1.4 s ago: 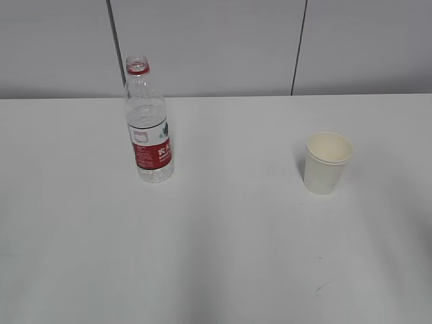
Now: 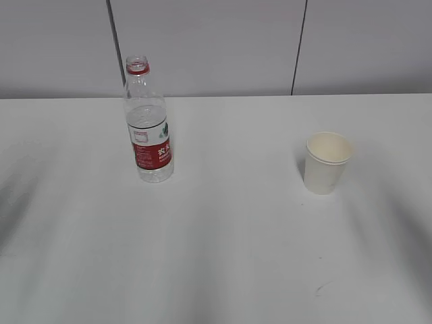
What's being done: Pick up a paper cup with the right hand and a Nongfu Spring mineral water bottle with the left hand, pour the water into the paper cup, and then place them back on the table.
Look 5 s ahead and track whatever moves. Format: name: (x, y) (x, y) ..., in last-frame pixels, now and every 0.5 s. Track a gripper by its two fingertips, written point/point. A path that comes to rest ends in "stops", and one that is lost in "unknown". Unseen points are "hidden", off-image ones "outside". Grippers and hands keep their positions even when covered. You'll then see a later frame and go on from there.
white paper cup: (327, 163) (327, 163) (327, 163) (327, 163) (327, 163) (327, 163) (326, 161) (324, 158) (323, 157) (320, 158) (303, 163)
robot's left gripper: outside outside outside/(6, 113) outside/(6, 112) outside/(6, 111) outside/(4, 105) outside/(2, 99) outside/(2, 99) outside/(17, 103) (29, 118)/(66, 130) (100, 150)/(127, 163)
robot's right gripper: outside (395, 124)/outside (360, 160)/(400, 153) (346, 184)/(383, 176) (336, 189)/(372, 180) (323, 181)/(358, 174) (310, 171)/(342, 165) (301, 161)/(331, 156) (301, 160)/(329, 155) (296, 162)/(323, 156) (280, 169)/(304, 160)

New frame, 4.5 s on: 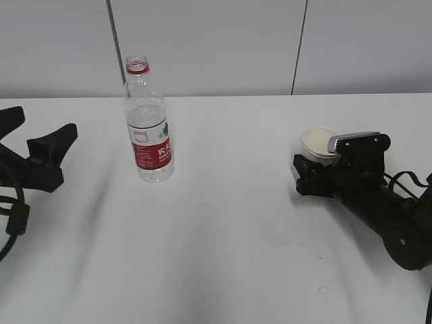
clear water bottle with red label: (149, 126) (149, 125) (150, 124) (149, 123) (147, 122) (139, 109) (131, 98) (125, 89) (127, 87) (130, 86) (132, 86)
white paper cup: (321, 157) (303, 163) (300, 164) (298, 165) (278, 177) (246, 179) (220, 170) (200, 162) (203, 159) (204, 156) (205, 155)
robot's left gripper: (28, 117)/(65, 129) (98, 150)/(125, 163) (138, 133)/(164, 144) (148, 121)/(171, 130) (151, 122)/(168, 128) (140, 108)/(157, 118) (125, 84)/(143, 99) (124, 76)/(137, 95) (128, 74)/(139, 95) (135, 69)/(145, 90) (136, 69)/(144, 90)
robot's right gripper: (298, 161)/(324, 156) (280, 169)/(304, 160) (278, 170)/(302, 161) (277, 171)/(301, 161) (258, 184)/(279, 170) (226, 190)/(240, 173) (190, 186)/(204, 165) (181, 176)/(196, 157) (184, 172)/(199, 155) (186, 167)/(202, 151) (186, 166)/(203, 151)

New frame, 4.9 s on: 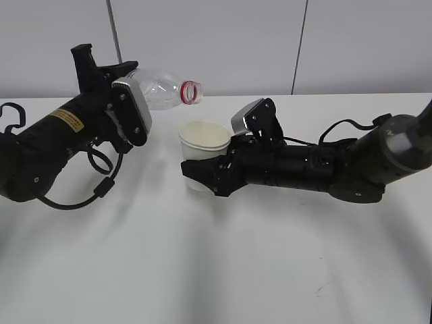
clear water bottle with red label: (132, 86) (132, 86) (130, 85) (129, 84) (126, 83) (125, 82) (124, 81) (122, 80) stops
robot's left gripper: (136, 69)/(144, 90) (136, 67)/(142, 89) (133, 66)/(138, 87) (132, 65)/(137, 86) (129, 61)/(134, 82) (128, 60)/(133, 81) (128, 60)/(133, 81) (125, 60)/(130, 80) (122, 59)/(127, 80) stops

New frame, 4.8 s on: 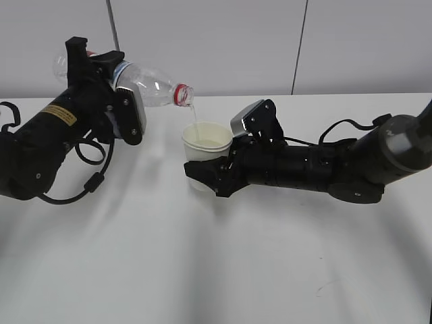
clear water bottle with red label: (119, 79) (119, 79) (119, 78) (109, 79) (101, 82) (98, 90) (99, 94) (100, 94) (100, 94) (100, 94) (102, 100)
white paper cup: (207, 156) (208, 155) (209, 153) (215, 142) (225, 133) (246, 126) (274, 124) (290, 133) stops
robot's left gripper: (122, 59)/(127, 80) (121, 59)/(127, 80) (120, 59)/(129, 80) (97, 61)/(118, 76) (99, 87)/(120, 90) (102, 97)/(122, 98) stops
robot's right gripper: (189, 167)/(206, 151) (189, 167)/(206, 151) (191, 163)/(208, 147) (195, 151)/(214, 138) (202, 140)/(222, 129) (225, 129)/(248, 123) (257, 128)/(281, 125) (270, 136)/(295, 133) (269, 137)/(296, 134) (270, 140)/(298, 136) (275, 149)/(303, 146)

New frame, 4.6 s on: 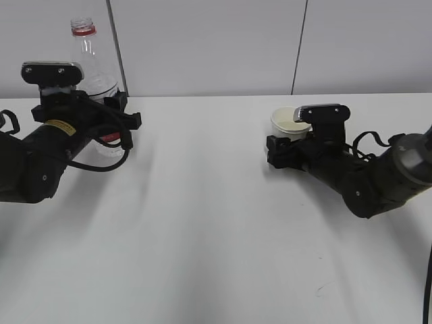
clear water bottle with red label: (100, 94) (103, 103) (107, 112) stops
robot's left gripper: (103, 96)/(123, 97) (103, 96)/(123, 97) (107, 112)/(126, 113) (108, 115)/(129, 117) (104, 115)/(134, 118) (92, 87)/(125, 90) (71, 44)/(108, 47) (41, 18)/(82, 19) (20, 56)/(58, 56) outside outside
robot's right gripper: (271, 142)/(299, 139) (277, 148)/(305, 145) (285, 154)/(314, 149) (291, 142)/(322, 136) (293, 144)/(324, 137) (305, 122)/(340, 114) (318, 79)/(356, 71) (328, 47)/(368, 40) (341, 69)/(385, 69) (367, 124)/(415, 123) (382, 124)/(430, 124)

